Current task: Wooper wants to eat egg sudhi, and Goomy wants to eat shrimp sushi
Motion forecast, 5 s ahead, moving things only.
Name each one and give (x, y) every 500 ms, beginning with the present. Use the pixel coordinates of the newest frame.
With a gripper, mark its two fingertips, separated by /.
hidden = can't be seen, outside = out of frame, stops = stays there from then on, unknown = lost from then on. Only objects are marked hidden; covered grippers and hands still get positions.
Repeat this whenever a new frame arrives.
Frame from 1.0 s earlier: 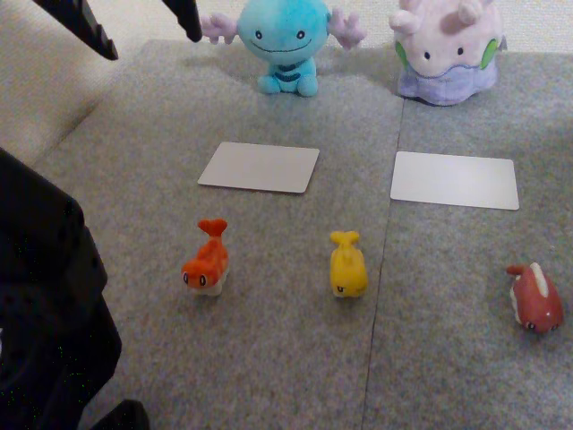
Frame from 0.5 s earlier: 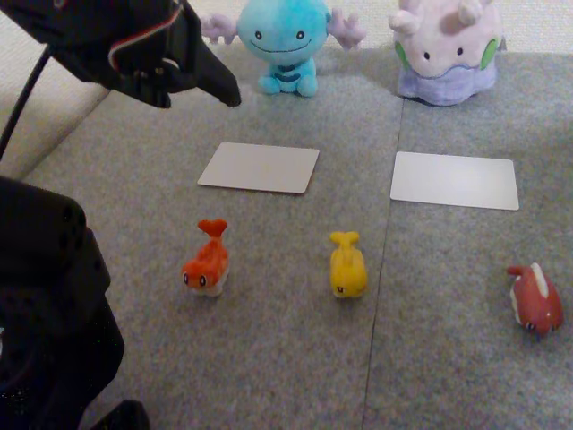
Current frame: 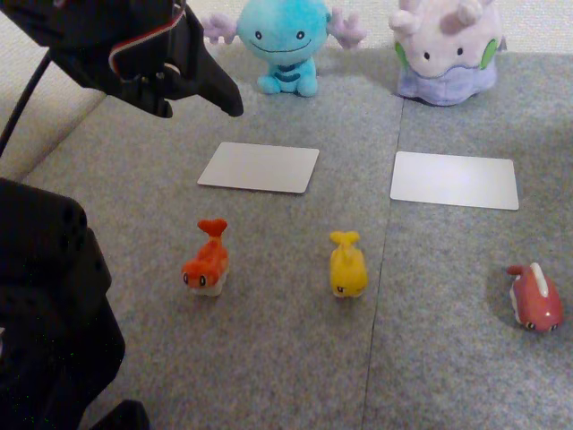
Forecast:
yellow fish-shaped sushi toy: (347, 266) (347, 266) (347, 266) (347, 266) (357, 265) (283, 165) (264, 128) (249, 139) (241, 155) (246, 154) (247, 154)
gripper: (181, 121)/(220, 119) (231, 103)/(277, 96) (307, 219)/(356, 212) (330, 284)/(376, 283) (342, 293)/(350, 293) (289, 222)/(296, 221) (258, 105)/(264, 105) (239, 157)/(245, 157) (243, 173)/(257, 174) (240, 128)/(299, 130) (123, 47)/(198, 39)

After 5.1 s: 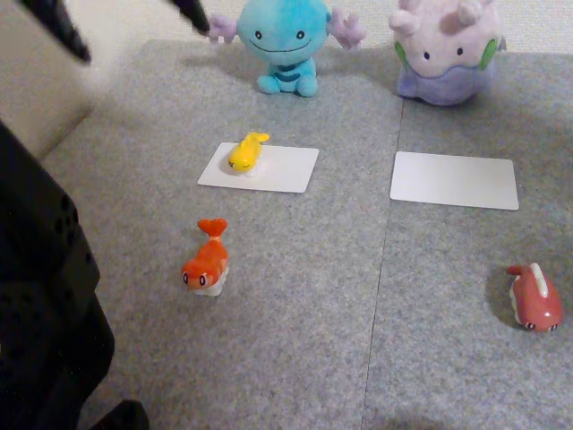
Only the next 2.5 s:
gripper: (103, 62)/(181, 52) (162, 209)/(240, 196) (194, 274)/(272, 261) (160, 263)/(218, 243) (186, 314)/(240, 297) (195, 307)/(203, 304)

